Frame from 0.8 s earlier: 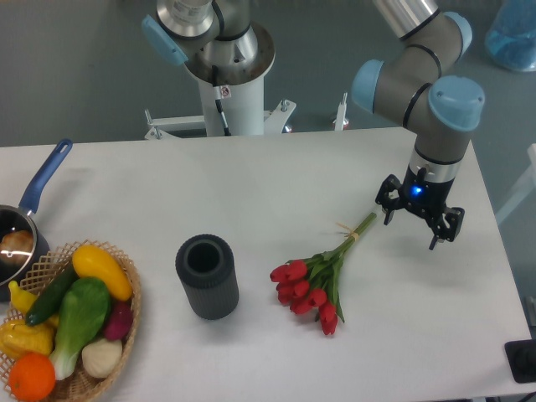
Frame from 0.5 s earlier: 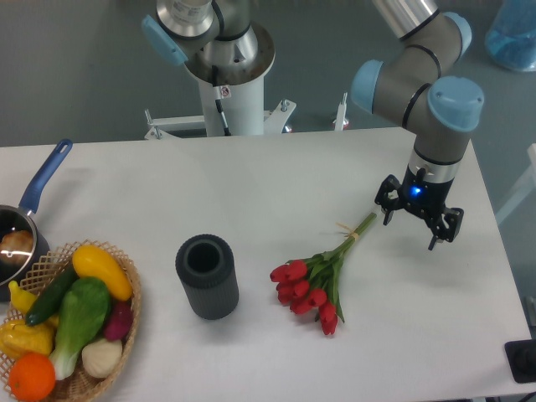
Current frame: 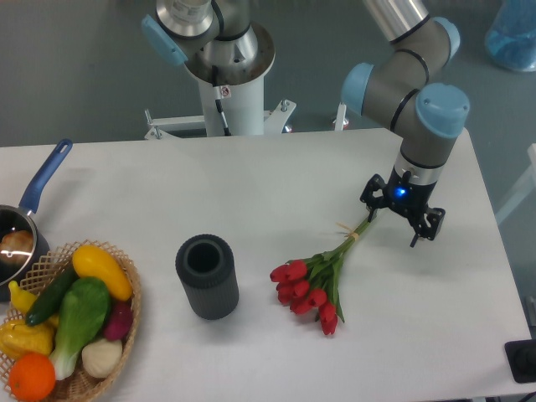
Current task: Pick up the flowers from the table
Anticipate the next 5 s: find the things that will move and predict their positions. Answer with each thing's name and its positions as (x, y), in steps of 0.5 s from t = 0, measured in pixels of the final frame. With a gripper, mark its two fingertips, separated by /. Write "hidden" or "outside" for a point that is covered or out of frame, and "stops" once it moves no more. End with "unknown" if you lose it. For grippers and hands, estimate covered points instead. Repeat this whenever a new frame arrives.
bouquet of red tulips: (317, 278) (317, 278) (317, 278) (317, 278) (317, 278) (316, 278) (316, 277) (324, 280) (338, 299) (353, 316) (389, 306)
gripper: (410, 241)/(371, 219) (394, 242)/(357, 219) (361, 258)/(326, 232) (361, 251)/(327, 226) (358, 253)/(327, 229) (353, 251)/(334, 236) (349, 248)/(343, 243) (356, 250)/(350, 246) (364, 264)/(357, 260) (380, 283)/(372, 279) (401, 278)/(391, 275)

